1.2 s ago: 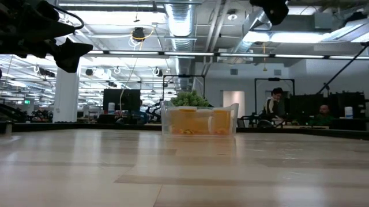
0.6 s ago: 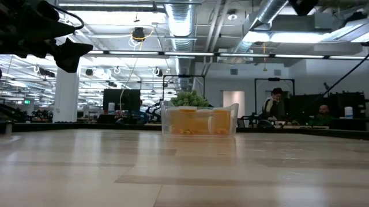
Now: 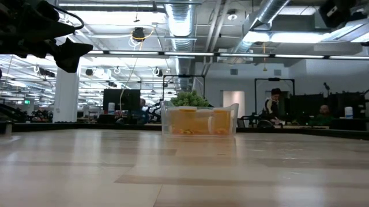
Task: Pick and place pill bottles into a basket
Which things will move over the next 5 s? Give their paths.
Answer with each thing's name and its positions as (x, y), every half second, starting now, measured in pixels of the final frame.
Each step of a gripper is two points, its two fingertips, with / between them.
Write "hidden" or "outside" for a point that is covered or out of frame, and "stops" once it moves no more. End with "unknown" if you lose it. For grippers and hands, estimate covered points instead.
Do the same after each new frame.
robot's right gripper: outside outside outside outside/(342, 3) (361, 13)/(338, 27) stops

